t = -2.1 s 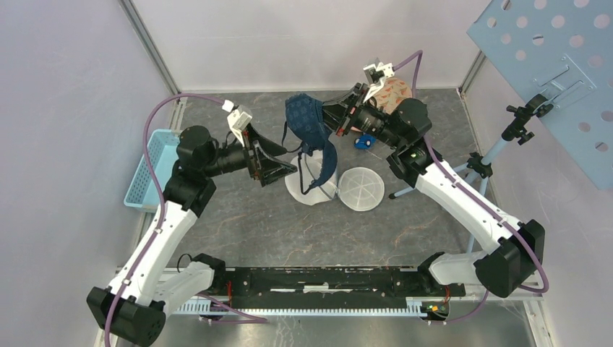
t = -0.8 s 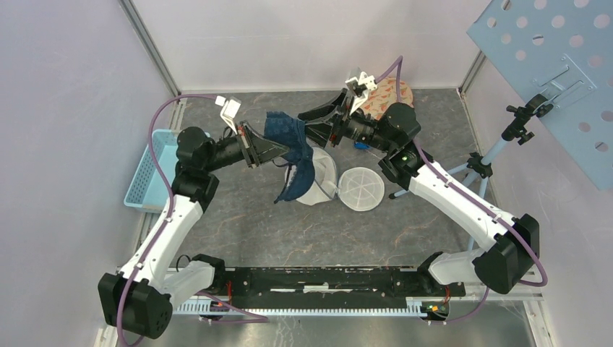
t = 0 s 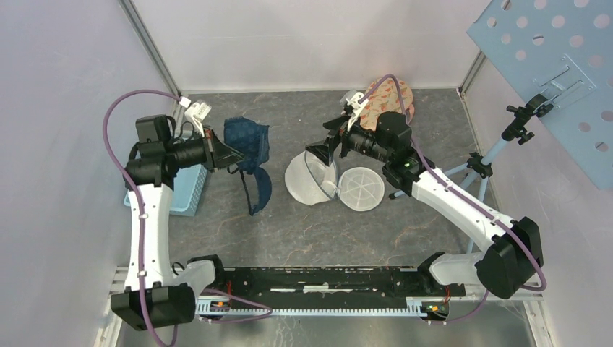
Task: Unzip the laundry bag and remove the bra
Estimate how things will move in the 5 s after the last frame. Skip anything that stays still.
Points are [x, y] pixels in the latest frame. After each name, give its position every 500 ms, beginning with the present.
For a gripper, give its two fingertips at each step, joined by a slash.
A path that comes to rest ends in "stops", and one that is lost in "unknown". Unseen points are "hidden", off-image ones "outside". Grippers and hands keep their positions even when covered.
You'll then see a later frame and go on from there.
dark blue bra: [250, 156] [220, 160] [189, 162] [188, 163] [188, 164] [190, 169] stops
robot's left gripper: [245, 155]/[245, 155] [210, 156]/[210, 156] [174, 157]/[174, 157] [163, 157]/[163, 157] [172, 159]/[173, 160] [158, 161]/[176, 163] [164, 161]/[182, 166] [185, 172]/[197, 181] [186, 168]/[195, 175] [191, 168]/[200, 174] [188, 174]/[188, 174]
robot's right gripper: [307, 145]/[323, 125] [308, 147]/[324, 125] [307, 149]/[323, 127] [306, 150]/[321, 129] [305, 155]/[320, 135] stops

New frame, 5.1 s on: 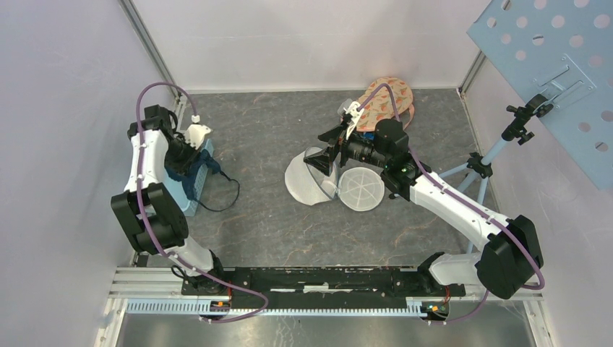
robot's left gripper: [187, 175]/[187, 175] [191, 168]/[200, 175] [189, 172]/[192, 175] [181, 177]/[181, 177] [169, 188]/[169, 188] [165, 180]/[165, 180] [153, 166]/[153, 166] [160, 177]/[160, 177] [171, 190]/[173, 199] [178, 197]/[182, 208] [159, 167]/[169, 181]

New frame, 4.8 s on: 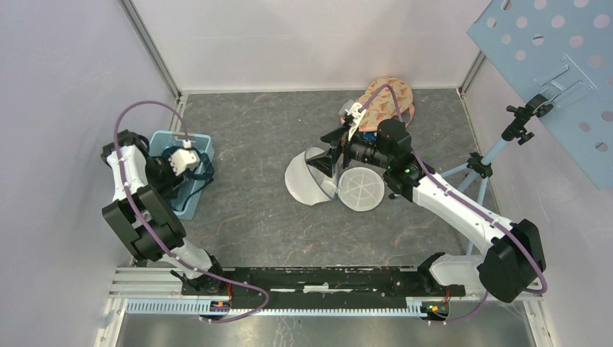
robot's left gripper: [170, 183]/[176, 196] [163, 172]/[174, 184] [169, 191]/[178, 199] [156, 168]/[170, 179] [161, 152]/[182, 166] [182, 150]/[202, 165] [249, 161]/[264, 177] [277, 157]/[293, 173] [274, 153]/[291, 170] [268, 153]/[286, 170] [262, 160]/[282, 176]
robot's right gripper: [308, 159]/[321, 138] [308, 159]/[321, 139] [307, 159]/[321, 138] [307, 159]/[321, 138] [317, 150]/[332, 128] [333, 157]/[348, 135] [357, 189]/[372, 169] [373, 189]/[391, 173] [378, 187]/[390, 179] [383, 190]/[387, 187] [380, 169]/[380, 169]

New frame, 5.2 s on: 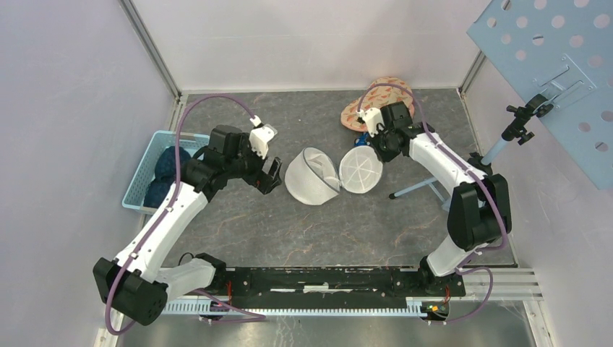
white mesh laundry bag: [332, 174] [331, 169] [320, 170] [313, 175] [307, 181] [307, 186] [309, 190] [312, 187] [313, 186] [312, 188] [307, 189]
robot's left gripper: [261, 164]/[281, 180] [262, 188]/[279, 192] [276, 190]/[283, 189] [282, 195]/[286, 195] [284, 199]/[287, 198] [285, 199]/[287, 198] [274, 196]/[282, 193] [260, 179]/[275, 176] [273, 155]/[289, 167] [314, 172]/[324, 194] [283, 184]/[295, 203]
robot's right gripper: [380, 158]/[380, 158] [371, 141]/[371, 141] [342, 139]/[342, 139] [318, 157]/[318, 157] [300, 178]/[300, 178] [292, 201]/[292, 201] [292, 203]/[292, 203] [283, 186]/[284, 171] [322, 159]/[330, 136] [350, 165]/[363, 148] [348, 176]/[360, 159]

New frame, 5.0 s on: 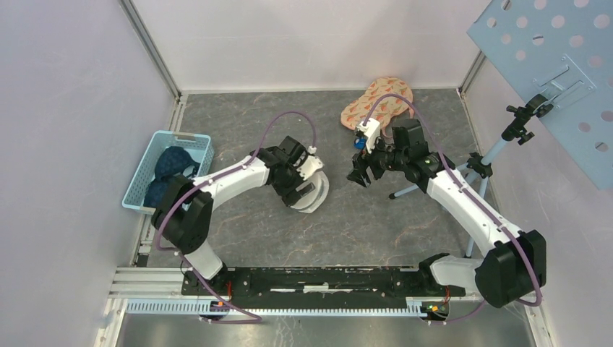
white mesh laundry bag: [306, 189] [292, 164] [290, 120] [290, 114] [290, 109] stops
orange patterned laundry bag: [379, 105] [379, 105] [379, 105] [379, 105] [379, 105] [379, 105] [379, 105] [380, 105] [381, 101] [381, 92] [380, 82]
robot's left gripper: [282, 185]/[294, 203] [266, 169]/[282, 182] [268, 128]/[285, 136] [271, 97]/[291, 105] [246, 100]/[270, 112] [241, 136]/[264, 149] [240, 136]/[264, 148] [242, 141]/[265, 152] stops
robot's right gripper: [348, 176]/[360, 159] [347, 178]/[359, 160] [347, 177]/[359, 161] [351, 155]/[366, 139] [350, 135]/[364, 120] [350, 136]/[364, 120] [356, 123]/[365, 106] [358, 128]/[366, 109] [360, 133]/[367, 114] [373, 105]/[373, 104] [387, 70]/[387, 70]

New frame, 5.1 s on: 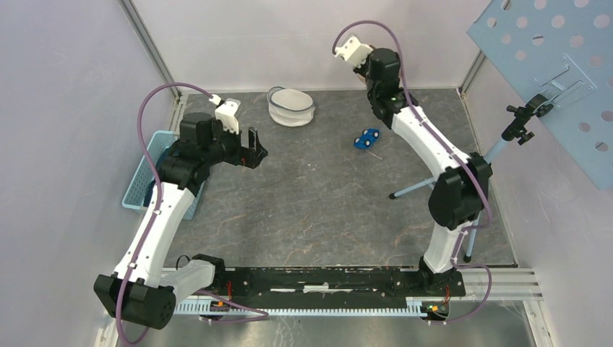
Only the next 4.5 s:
orange patterned laundry bag: [380, 80] [340, 107] [308, 131] [318, 143] [305, 172] [305, 180] [308, 173] [313, 158] stops
robot's left gripper: [242, 144]/[266, 151] [244, 139]/[267, 146] [242, 138]/[265, 144] [239, 138]/[262, 141] [240, 151]/[260, 151] [249, 178]/[265, 187] [264, 193]/[274, 206] [272, 195]/[278, 216] [273, 183]/[277, 209] [273, 175]/[282, 200]
robot's right gripper: [386, 56]/[386, 56] [357, 65]/[357, 65] [337, 117]/[337, 117] [330, 141]/[330, 141] [307, 196]/[309, 188] [310, 210]/[315, 193] [324, 204]/[330, 191] [339, 177]/[348, 163] [339, 191]/[357, 182] [327, 195]/[341, 194]

